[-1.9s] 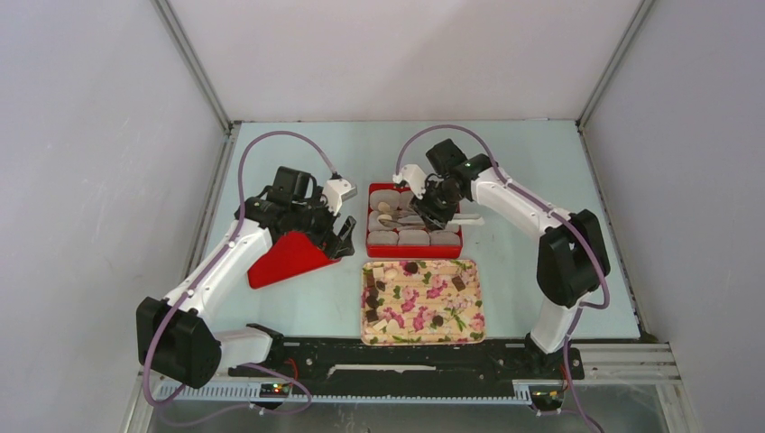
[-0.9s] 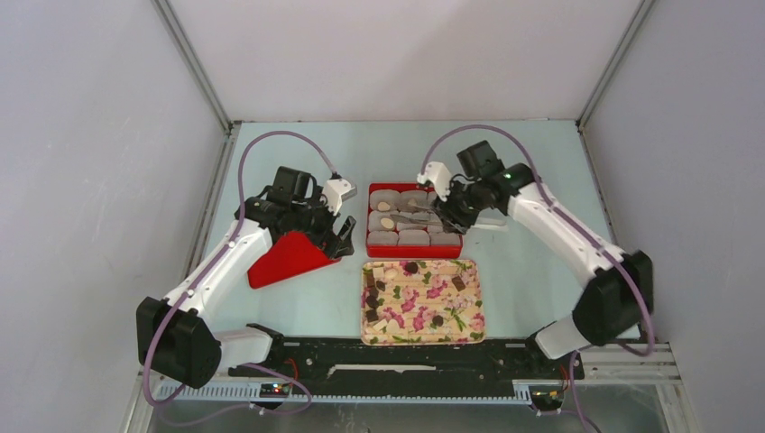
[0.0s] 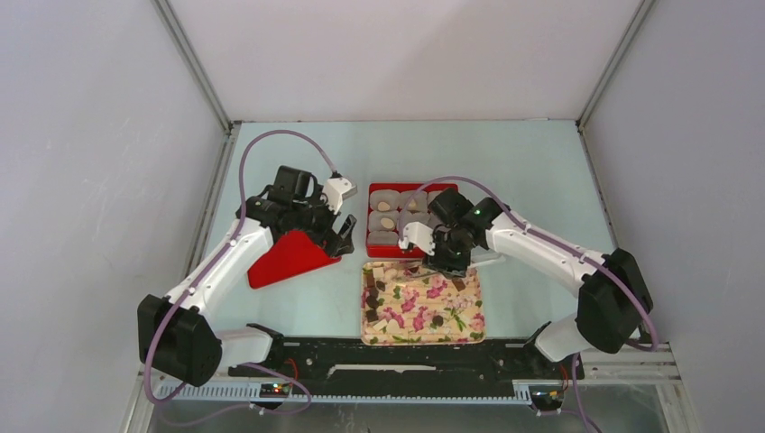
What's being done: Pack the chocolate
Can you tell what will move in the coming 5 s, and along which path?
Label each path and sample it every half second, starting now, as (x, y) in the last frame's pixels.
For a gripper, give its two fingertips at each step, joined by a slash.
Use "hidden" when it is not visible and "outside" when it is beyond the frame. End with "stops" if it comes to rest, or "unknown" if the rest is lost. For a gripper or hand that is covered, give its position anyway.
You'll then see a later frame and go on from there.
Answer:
metal tongs with white handle: (448, 267) (438, 264) (447, 259) (452, 225) (453, 215) (454, 216) (454, 216) (455, 216) (449, 232) (438, 262) (433, 287)
white oval chocolate: (391, 274) (391, 274) (399, 269) (403, 226) (406, 214) (410, 216) (412, 219) (413, 220) (414, 221) (414, 221) hidden
robot's right gripper: (448, 276)/(449, 263) (438, 272)/(438, 259) (443, 272)/(443, 262) (454, 232)/(457, 223) (451, 224)/(455, 216) (452, 225)/(456, 217) (454, 226)/(458, 218) (454, 227)/(459, 217) (452, 228)/(456, 219) (436, 268)/(436, 258) (438, 304)/(434, 290)

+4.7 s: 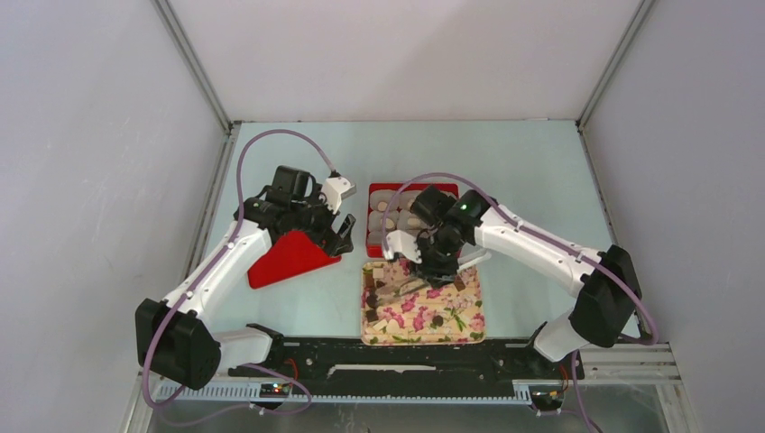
metal tongs with white handle: (433, 276) (435, 294) (438, 297) (444, 288) (466, 249) (478, 219) (479, 214) (477, 214) (478, 213) (479, 205) (483, 202)
white oval chocolate: (392, 327) (392, 327) (393, 325) (398, 309) (414, 256) (431, 217) (439, 215) (443, 218) stops
robot's left gripper: (332, 225)/(352, 247) (332, 225)/(352, 247) (331, 225)/(351, 247) (331, 225)/(351, 247) (332, 225)/(352, 247) (332, 226)/(352, 247) (332, 225)/(352, 247) (332, 225)/(352, 247) (332, 225)/(352, 246) (331, 221)/(352, 242) (344, 223)/(367, 230)
robot's right gripper: (434, 287)/(432, 276) (439, 305)/(435, 291) (443, 308)/(439, 295) (448, 299)/(445, 287) (466, 248)/(468, 236) (476, 228)/(482, 218) (481, 222)/(487, 212) (482, 224)/(487, 214) (483, 222)/(489, 210) (479, 217)/(485, 206) (474, 211)/(482, 201)

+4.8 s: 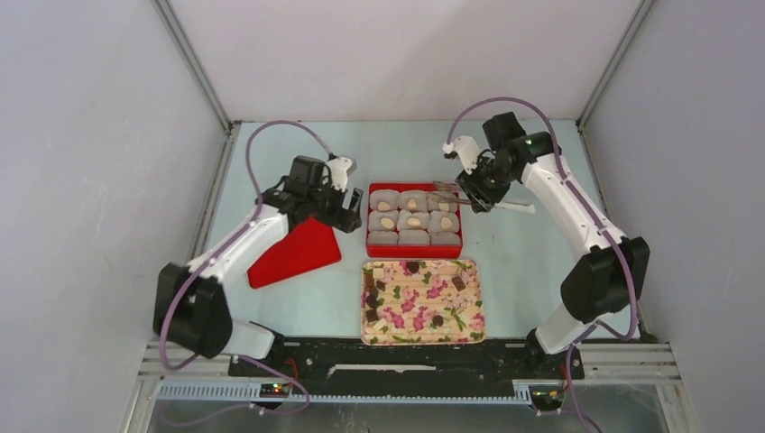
metal tongs with white handle: (482, 200) (486, 207) (486, 206) (488, 206) (490, 206) (529, 195) (534, 194) (532, 194) (530, 193) (528, 193) (514, 202)
red box with paper cups: (414, 220) (414, 220) (407, 218) (392, 198) (398, 187) (398, 187) (400, 187) (402, 187) (409, 198) stops
white oval chocolate: (387, 222) (387, 222) (381, 218) (370, 190) (376, 179) (377, 178) hidden hidden hidden hidden hidden
white oval chocolate: (414, 221) (414, 221) (408, 219) (394, 200) (400, 188) (400, 188) (400, 189) hidden hidden hidden hidden
white oval chocolate: (446, 222) (446, 222) (439, 224) (419, 212) (424, 199) (424, 199) hidden hidden hidden hidden hidden
robot's left gripper: (336, 212)/(360, 223) (351, 228)/(370, 232) (361, 212)/(365, 213) (358, 171)/(358, 171) (368, 152)/(381, 159) (419, 166)/(432, 174) (430, 197)/(438, 201) (434, 207)/(434, 207) (419, 233)/(419, 233) (407, 235)/(407, 235) (387, 236)/(386, 246)
robot's right gripper: (474, 210)/(482, 200) (479, 216)/(487, 206) (480, 215)/(489, 205) (480, 214)/(489, 205) (484, 213)/(493, 203) (521, 204)/(532, 199) (524, 201)/(535, 197) (521, 201)/(532, 197) (518, 200)/(529, 196) stops

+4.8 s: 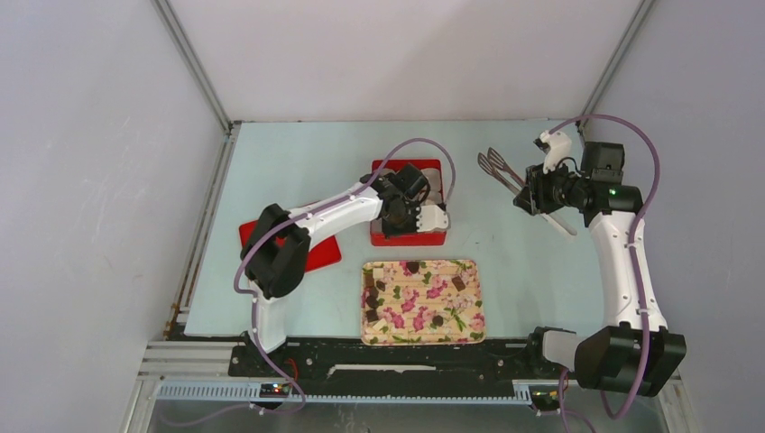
metal tongs with white handle: (527, 193) (486, 223) (452, 256) (433, 268) (421, 270) (418, 277) (418, 280) (417, 279) (423, 249) (431, 201) (425, 175)
dark oval chocolate: (372, 301) (372, 301) (372, 301) (372, 301) (372, 301) (372, 301) (372, 301) (373, 297) (375, 260) (382, 199) (383, 168)
robot's left gripper: (397, 234)/(397, 235) (382, 229)/(384, 244) (327, 201)/(341, 211) (324, 210)/(338, 220) (324, 212)/(339, 221) (325, 212)/(339, 222) (327, 213)/(341, 224) (327, 215)/(341, 225) (328, 215)/(342, 225) (327, 216)/(341, 226) (321, 214)/(336, 225)
robot's right gripper: (515, 200)/(526, 196) (500, 208)/(510, 201) (446, 275)/(446, 261) (433, 278)/(432, 264) (420, 282)/(418, 273) (420, 287)/(418, 275) (422, 293)/(419, 281) (420, 288)/(417, 276) (421, 265)/(420, 254) (429, 206)/(433, 197) (423, 184)/(428, 176)

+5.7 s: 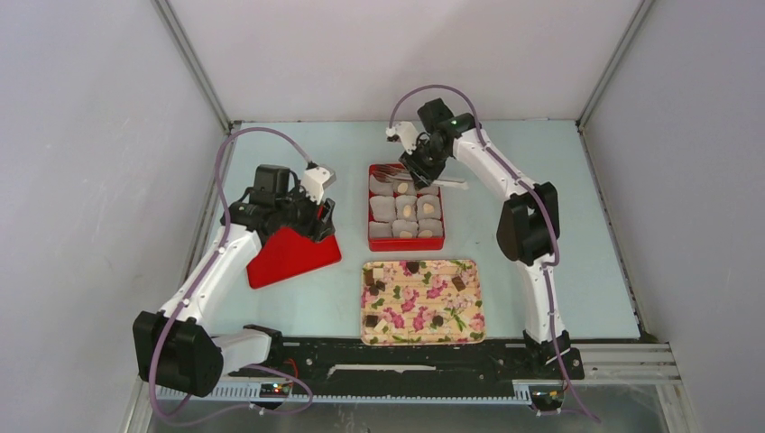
metal tongs with white handle: (420, 179) (417, 182) (439, 184) (459, 250) (469, 281) (485, 297) (487, 301) (481, 291) (456, 225) (432, 195) (425, 206)
dark oval chocolate: (438, 321) (438, 321) (438, 321) (438, 321) (438, 321) (438, 321) (436, 319) (430, 305) (404, 224) (387, 195) (383, 208)
robot's left gripper: (318, 218)/(334, 230) (318, 219)/(333, 230) (317, 221)/(334, 233) (329, 224)/(346, 239) (334, 230)/(351, 246) (334, 230)/(351, 246) (336, 233)/(352, 250) (336, 234)/(352, 251) (334, 232)/(351, 250) (331, 228)/(348, 247) (330, 228)/(347, 246)
robot's right gripper: (418, 188)/(423, 181) (416, 191)/(422, 182) (432, 193)/(438, 184) (460, 269)/(463, 257) (465, 293)/(464, 279) (495, 312)/(494, 296) (493, 314)/(492, 299) (488, 307)/(487, 296) (464, 242)/(466, 232) (431, 202)/(434, 193) (427, 214)/(430, 206)

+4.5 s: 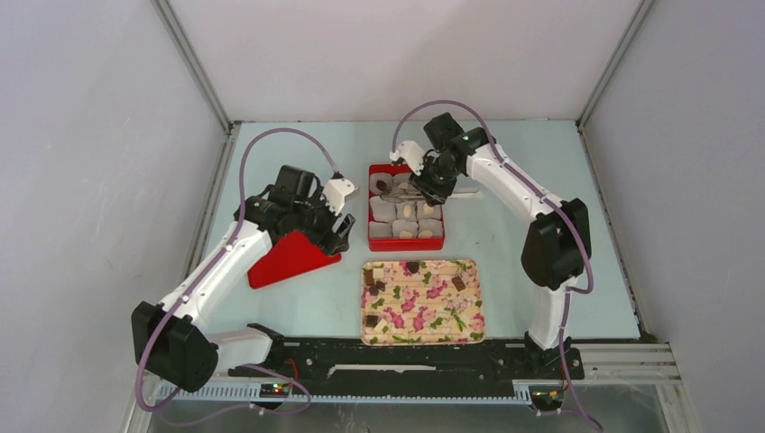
metal tongs with white handle: (430, 193) (424, 207) (427, 212) (444, 237) (429, 280) (420, 274) (416, 274) (414, 275) (414, 273) (428, 232) (434, 209)
dark oval chocolate: (386, 193) (383, 209) stops
dark oval chocolate: (373, 291) (373, 291) (373, 291) (373, 291) (373, 291) (372, 290) (368, 289) (367, 289) (370, 289) (375, 241) (384, 215)
robot's right gripper: (430, 204)/(434, 196) (426, 216)/(429, 207) (427, 214)/(431, 204) (445, 253)/(447, 240) (434, 290)/(432, 277) (426, 280)/(424, 268) (421, 285)/(419, 271) (418, 284)/(415, 270) (416, 283)/(414, 272) (429, 238)/(429, 226) (431, 220)/(432, 210)

